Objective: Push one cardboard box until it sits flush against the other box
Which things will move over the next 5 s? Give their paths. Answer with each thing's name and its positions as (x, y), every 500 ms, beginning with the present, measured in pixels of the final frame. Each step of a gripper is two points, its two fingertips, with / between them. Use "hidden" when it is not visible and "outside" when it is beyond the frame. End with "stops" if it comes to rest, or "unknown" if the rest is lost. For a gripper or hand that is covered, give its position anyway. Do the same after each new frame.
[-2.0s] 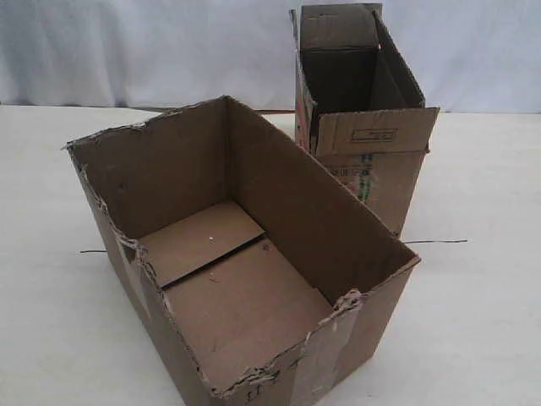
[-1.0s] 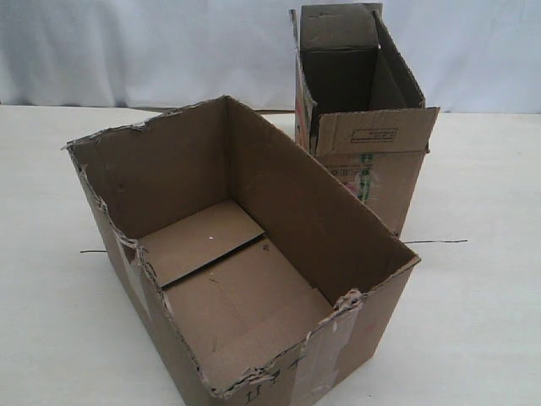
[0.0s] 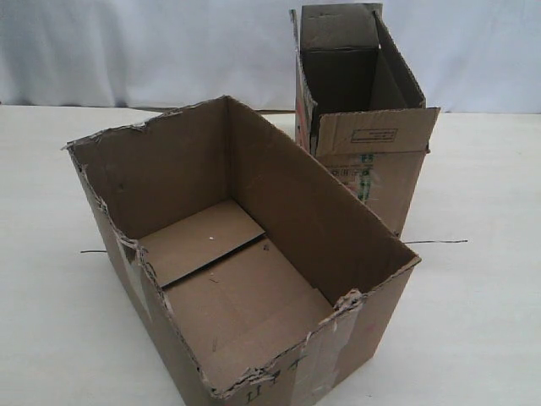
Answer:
wide torn cardboard box: (239, 256) (239, 256) (239, 256) (239, 256) (239, 256) (239, 256) (237, 254) (229, 246) (217, 230) (205, 211) (191, 178)
robot's left gripper: outside (130, 141)/(130, 141) (328, 317)/(328, 317) (370, 358)/(370, 358) (391, 385)/(391, 385) outside outside (287, 400)/(287, 400) (254, 359)/(254, 359) (228, 313)/(228, 313) (204, 249)/(204, 249)

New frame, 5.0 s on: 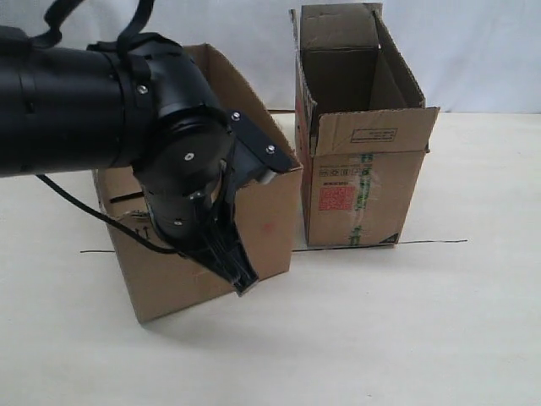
wide torn cardboard box: (191, 178) (180, 160) (180, 160) (180, 160) (180, 160) (196, 156) (212, 153) (227, 153) stops
robot's left gripper: (204, 249)/(204, 249) (206, 213)/(206, 213) (6, 55)/(6, 55) (36, 164)/(36, 164) (77, 155)/(77, 155) (119, 136)/(119, 136) (131, 132)/(131, 132) (128, 128)/(128, 128) (118, 113)/(118, 113) (147, 110)/(147, 110) (153, 103)/(153, 103)

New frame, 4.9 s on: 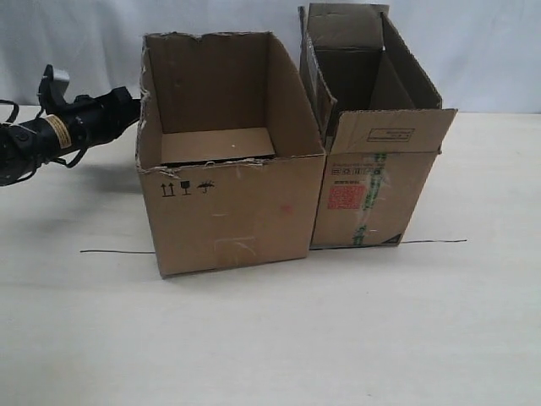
robot's left gripper: (151, 106)/(151, 106) (168, 96)/(168, 96) (140, 95)/(140, 95) (104, 90)/(104, 90) (138, 185)/(138, 185) (249, 201)/(249, 201) (257, 189)/(257, 189) (259, 182)/(259, 182) (260, 176)/(260, 176) (154, 138)/(154, 138) outside

